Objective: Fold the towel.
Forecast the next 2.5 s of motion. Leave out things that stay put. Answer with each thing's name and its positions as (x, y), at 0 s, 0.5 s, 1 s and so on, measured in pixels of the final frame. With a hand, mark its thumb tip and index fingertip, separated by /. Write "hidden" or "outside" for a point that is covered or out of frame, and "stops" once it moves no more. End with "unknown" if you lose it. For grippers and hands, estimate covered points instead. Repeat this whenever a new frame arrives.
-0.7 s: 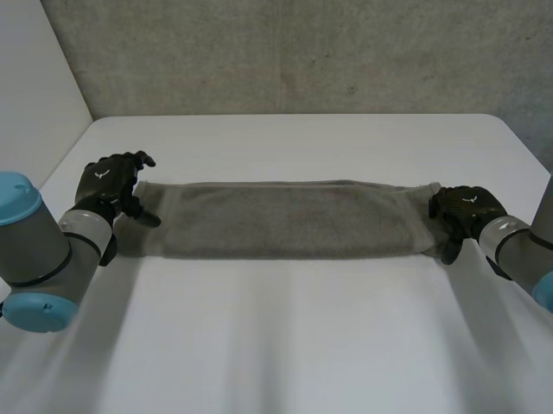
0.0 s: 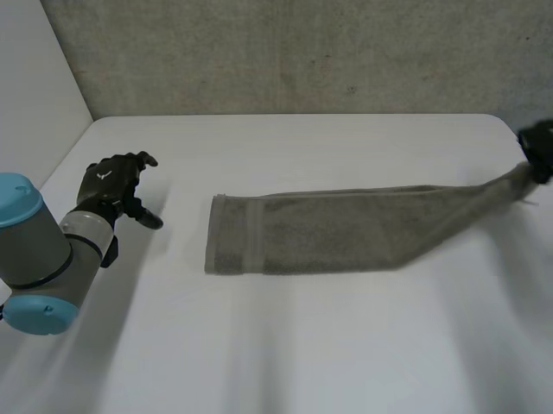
gray towel: (347, 229) (309, 229) (294, 229) (297, 231) (310, 246) (292, 258)
left hand: (160, 224)/(156, 164) (171, 215)/(167, 145) (240, 217)/(248, 140) (249, 248)/(251, 185) (224, 268)/(227, 203) (202, 244)/(209, 168)
right hand: (541, 180)/(531, 166) (329, 213)/(308, 184) (338, 237)/(308, 201) (385, 258)/(361, 226) (413, 263)/(387, 226) (334, 298)/(285, 250)

